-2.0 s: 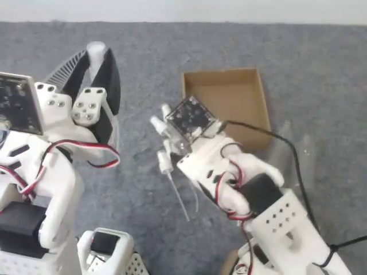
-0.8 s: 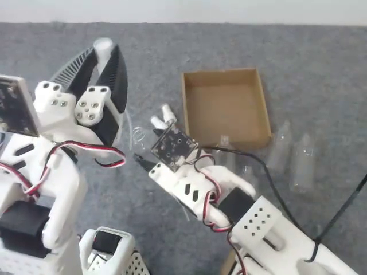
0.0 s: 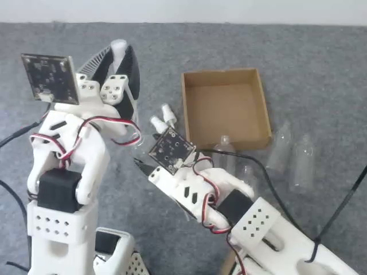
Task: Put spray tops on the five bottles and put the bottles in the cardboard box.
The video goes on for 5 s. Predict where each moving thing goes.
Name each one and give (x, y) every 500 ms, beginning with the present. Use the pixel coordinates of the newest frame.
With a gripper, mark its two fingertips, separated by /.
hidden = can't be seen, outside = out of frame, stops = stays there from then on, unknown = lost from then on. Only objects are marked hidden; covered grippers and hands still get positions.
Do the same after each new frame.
white spray top with tube: (123, 70) (139, 100) (159, 112) (149, 105) (149, 111) (161, 125) (165, 121) (169, 118) (165, 97) (160, 70) (172, 63)
clear plastic bottle: (159, 161) (167, 156) (174, 147) (174, 147) (174, 147) (175, 146) (179, 144) (184, 141) (178, 123) (171, 98) (181, 89)
left gripper: (111, 46)/(130, 45) (128, 81)/(147, 80) (151, 94)/(168, 97) (137, 88)/(156, 90) (127, 82)/(146, 85) (120, 82)/(139, 86) (114, 87)/(134, 91) (108, 93)/(128, 95) (122, 109)/(148, 117) (142, 126)/(175, 141) (132, 123)/(157, 131)
right gripper: (134, 158)/(154, 135) (143, 154)/(163, 129) (150, 144)/(171, 123) (150, 143)/(172, 123) (150, 143)/(172, 123) (151, 142)/(174, 122) (155, 139)/(179, 120) (160, 136)/(185, 118) (156, 116)/(183, 101) (151, 91)/(179, 78) (161, 82)/(189, 71)

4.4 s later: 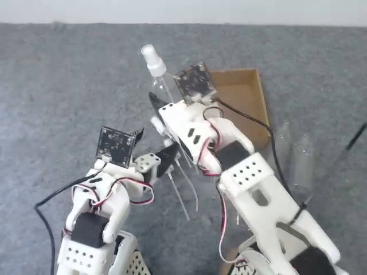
white spray top with tube: (157, 71) (169, 64) (181, 58) (193, 53) (199, 55) (200, 59) (200, 60) (200, 61) (198, 64) (198, 69) (198, 69)
clear plastic bottle: (169, 100) (179, 91) (189, 82) (197, 75) (200, 75) (200, 79) (200, 81) (200, 81) (199, 83) (198, 86) (198, 86)
left gripper: (144, 127)/(178, 143) (134, 123)/(160, 133) (123, 120)/(142, 124) (119, 119)/(128, 120) (119, 119)/(122, 120) stops
right gripper: (149, 92)/(177, 80) (159, 84)/(187, 73) (169, 76)/(197, 66) (181, 67)/(206, 61) (187, 68)/(210, 63) (187, 72)/(210, 68) (188, 73)/(210, 69) (187, 73)/(212, 69) (184, 74)/(213, 69) (188, 76)/(218, 71) (207, 88)/(237, 80)

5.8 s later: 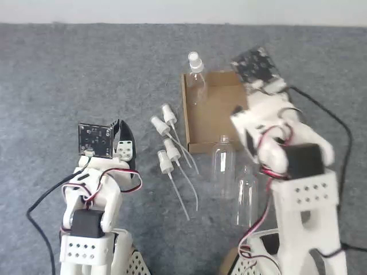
white spray top with tube: (170, 175) (170, 175) (170, 175) (170, 175) (170, 175) (170, 175) (167, 175) (155, 174) (149, 172) (142, 171) (136, 171)
left gripper: (119, 119)/(122, 120) (123, 120)/(126, 120) (123, 120)/(127, 121) (124, 121)/(128, 121) (132, 126)/(138, 127) (143, 146)/(157, 146) (152, 159)/(171, 157) (143, 157)/(161, 156) (138, 144)/(157, 142) (139, 149)/(156, 148) (141, 156)/(155, 157)
right gripper: (237, 107)/(267, 95) (298, 139)/(323, 137) (303, 154)/(327, 153) (308, 169)/(331, 168) (316, 182)/(338, 181) stops

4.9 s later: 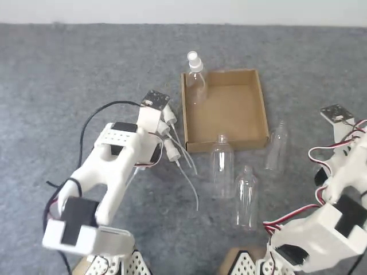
white spray top with tube: (136, 171) hidden hidden hidden hidden hidden hidden hidden hidden hidden (109, 89)
left gripper: (141, 156)/(156, 157) (139, 157)/(152, 158) (137, 157)/(148, 158) (136, 158)/(147, 159) (136, 156)/(147, 158) (136, 158)/(147, 159) (136, 158)/(147, 159) (137, 158)/(147, 159) (131, 144)/(143, 145) (117, 110)/(131, 109) (102, 77)/(120, 74)
right gripper: (317, 183)/(338, 182) (318, 178)/(340, 177) (320, 173)/(341, 173) (320, 166)/(342, 166) (319, 170)/(341, 170) (311, 175)/(333, 175) (312, 176)/(332, 176) (316, 170)/(336, 170) (297, 162)/(317, 160) (240, 160)/(260, 152) (183, 157)/(203, 144)

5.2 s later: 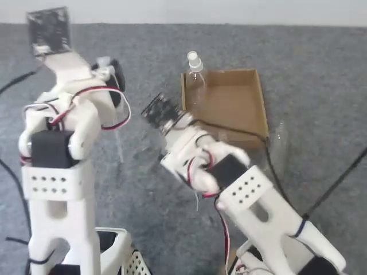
white spray top with tube: (109, 89) (106, 80) (103, 79) (112, 90) (120, 100) (130, 116) (141, 131) (147, 142) (149, 140) (152, 136) (160, 133)
clear plastic bottle: (178, 157) (161, 168) (159, 167) (157, 169) (156, 171) (159, 168) (161, 164) (161, 164) (162, 162) (165, 159) (171, 154)
left gripper: (96, 63)/(115, 60) (89, 56)/(108, 49) (85, 58)/(106, 50) (95, 70)/(114, 62) (105, 81)/(122, 74) (116, 98)/(133, 94) (122, 97)/(143, 97) (117, 96)/(136, 97) (117, 101)/(130, 102) (128, 109)/(135, 111) (120, 113)/(125, 114)
right gripper: (160, 156)/(181, 140) (141, 167)/(160, 149) (138, 164)/(158, 146) (136, 167)/(155, 147) (135, 170)/(153, 149) (135, 166)/(153, 144) (135, 161)/(152, 138) (135, 161)/(152, 138) (137, 158)/(155, 137) (141, 154)/(161, 134) (147, 147)/(169, 130)

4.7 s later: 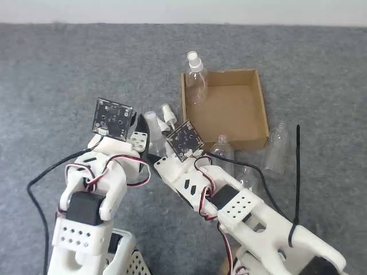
white spray top with tube: (155, 134) (167, 122) (185, 80) (176, 78) (171, 81) (194, 88) (254, 62) (246, 60) (243, 60) (241, 61) (241, 61)
clear plastic bottle: (167, 157) (177, 145) (194, 109) (185, 107) (179, 109) (198, 116) (254, 86) (247, 80) (244, 80) (241, 80) (241, 80)
left gripper: (136, 112)/(141, 113) (119, 115)/(127, 118) (137, 126)/(157, 133) (143, 127)/(170, 138) (148, 129)/(179, 142) (150, 131)/(179, 144) (148, 130)/(172, 140) (135, 127)/(140, 127) (132, 125)/(144, 127) (130, 124)/(147, 127) (130, 124)/(147, 127)
right gripper: (144, 153)/(164, 133) (153, 134)/(176, 120) (167, 92)/(196, 80) (160, 93)/(189, 82) (156, 95)/(184, 85) (174, 98)/(203, 88) (236, 64)/(265, 61) (232, 64)/(256, 61) (229, 66)/(253, 63) (227, 67)/(251, 64) (226, 67)/(251, 64)

